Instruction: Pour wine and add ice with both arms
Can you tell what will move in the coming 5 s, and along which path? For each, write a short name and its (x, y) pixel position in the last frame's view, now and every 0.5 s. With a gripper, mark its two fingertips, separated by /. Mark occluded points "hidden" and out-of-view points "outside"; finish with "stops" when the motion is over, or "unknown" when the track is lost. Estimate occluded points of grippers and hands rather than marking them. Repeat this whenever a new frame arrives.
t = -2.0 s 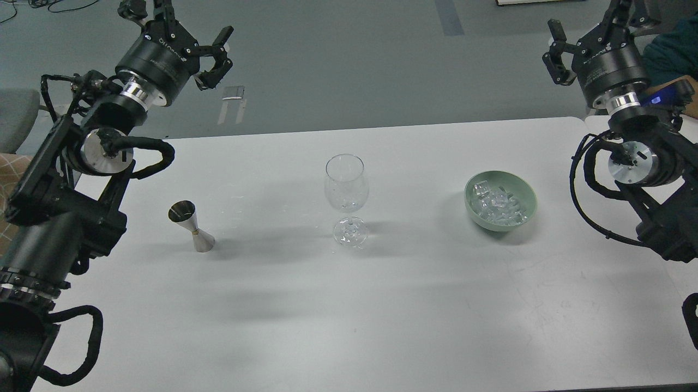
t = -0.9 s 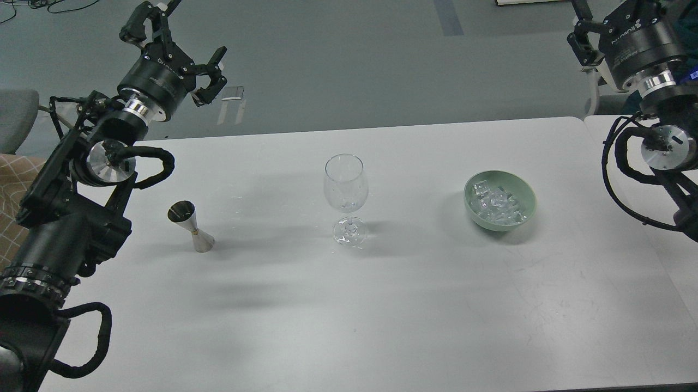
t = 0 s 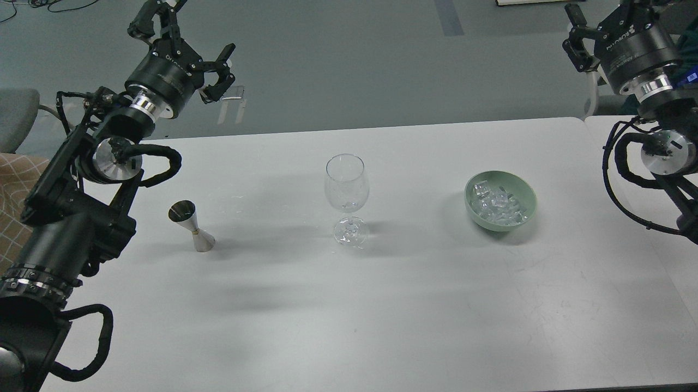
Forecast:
robot's left gripper: outside/(229, 44) outside/(232, 43) outside/(234, 34) outside/(246, 42) outside/(237, 47) (140, 21)/(189, 65) (96, 157)/(154, 187) (145, 213)/(197, 232) (147, 241)/(197, 249) (149, 227)/(197, 232) (153, 225)/(200, 231)
robot's right gripper: outside/(572, 6) outside/(573, 6) outside/(579, 2) outside/(586, 1) outside/(576, 8) outside/(575, 9) outside/(572, 16) outside/(567, 22) outside/(567, 24) stops

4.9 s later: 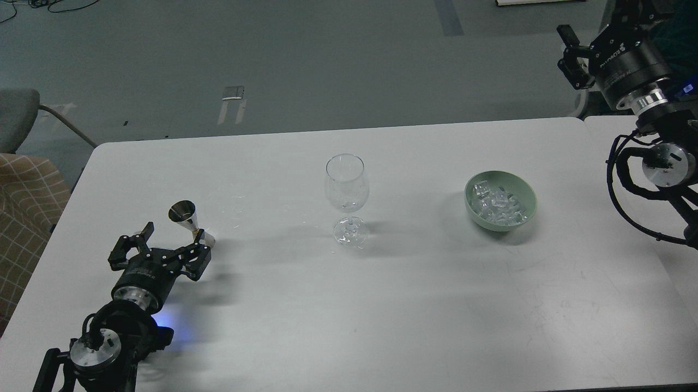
steel jigger: (192, 226) (192, 226) (192, 226) (193, 226) (197, 209) (202, 184) (243, 152) (282, 126) (292, 126) (294, 130) (295, 134)
robot's left gripper: (152, 225)/(199, 232) (160, 218)/(205, 225) (173, 214)/(204, 219) (189, 210)/(207, 213) (200, 210)/(200, 210) (204, 183)/(204, 183) (262, 130)/(262, 130) (290, 121)/(290, 121) (307, 124)/(307, 124) (312, 128)/(312, 128) (300, 126)/(300, 126)

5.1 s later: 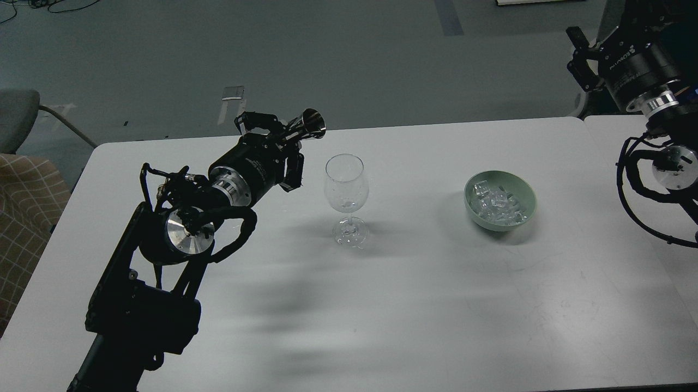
steel jigger: (292, 134) (298, 136) (309, 143) (309, 145) (305, 146) (302, 145) (296, 142) (290, 136) (277, 131) (203, 158) (204, 213)
robot's left gripper: (297, 125)/(297, 125) (306, 128)/(306, 128) (314, 134)/(314, 134) (309, 135)/(309, 135) (307, 135)/(307, 135) (306, 136)/(306, 136) (299, 130)/(299, 130) (297, 118)/(297, 118) (281, 119)/(281, 119) (208, 145)/(214, 148) (205, 202)/(219, 207)
robot's right gripper: outside/(573, 30) outside/(573, 33) outside/(572, 34) outside/(571, 36) outside/(572, 36) outside/(572, 37) outside/(572, 37) outside/(571, 37) outside/(572, 38) outside/(569, 40) outside/(568, 45)

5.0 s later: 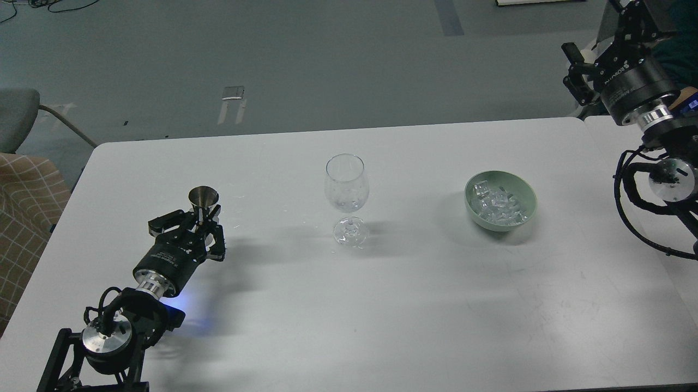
robot's left gripper: (205, 202)/(219, 208) (200, 199)/(221, 207) (199, 201)/(224, 211) (187, 201)/(230, 218) (182, 208)/(224, 227) (154, 227)/(200, 244) (47, 168)/(105, 195) outside/(134, 53) outside/(185, 42) outside/(198, 38) outside/(199, 35)
robot's right gripper: outside/(568, 46) outside/(567, 48) (608, 1)/(567, 49) (608, 1)/(568, 49) (608, 1)/(567, 49) (609, 1)/(569, 50) (605, 2)/(570, 52) (585, 43)/(578, 79) (543, 153)/(573, 147) (509, 187)/(539, 176) (496, 199)/(525, 187)

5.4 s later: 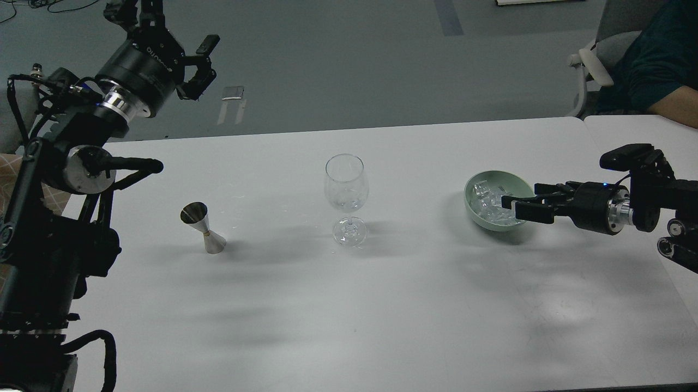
robot's right gripper: (504, 205)/(533, 194) (502, 200)/(519, 194) (497, 200)/(514, 194) (495, 203)/(512, 197) (495, 204)/(512, 198) (496, 203)/(513, 198) (495, 202)/(512, 195) (495, 205)/(512, 199) (494, 204)/(512, 197) (488, 205)/(506, 198) (489, 205)/(506, 198)

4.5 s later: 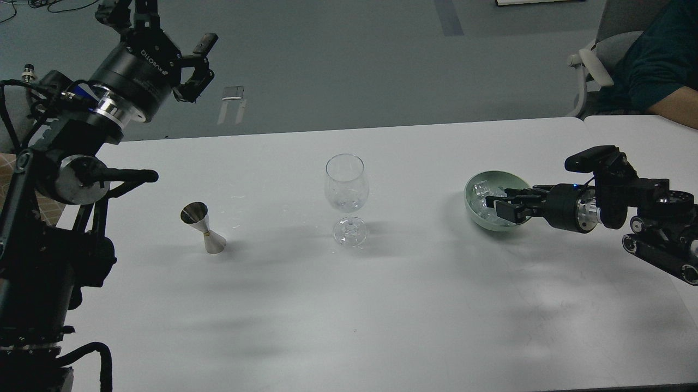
clear ice cube: (496, 196) (496, 196) (493, 199) (494, 193) (507, 138) (450, 117) (359, 121) (352, 138) (350, 151) (344, 152) (346, 199)
robot's right gripper: (489, 205)/(506, 198) (489, 206)/(506, 199) (488, 209)/(500, 203) (492, 200)/(495, 199) (506, 145)/(509, 143) (431, 101)/(434, 97) (357, 133)/(359, 129) (349, 155)/(351, 150) (350, 164)/(354, 157) (342, 169)/(351, 153) (339, 169)/(349, 152)

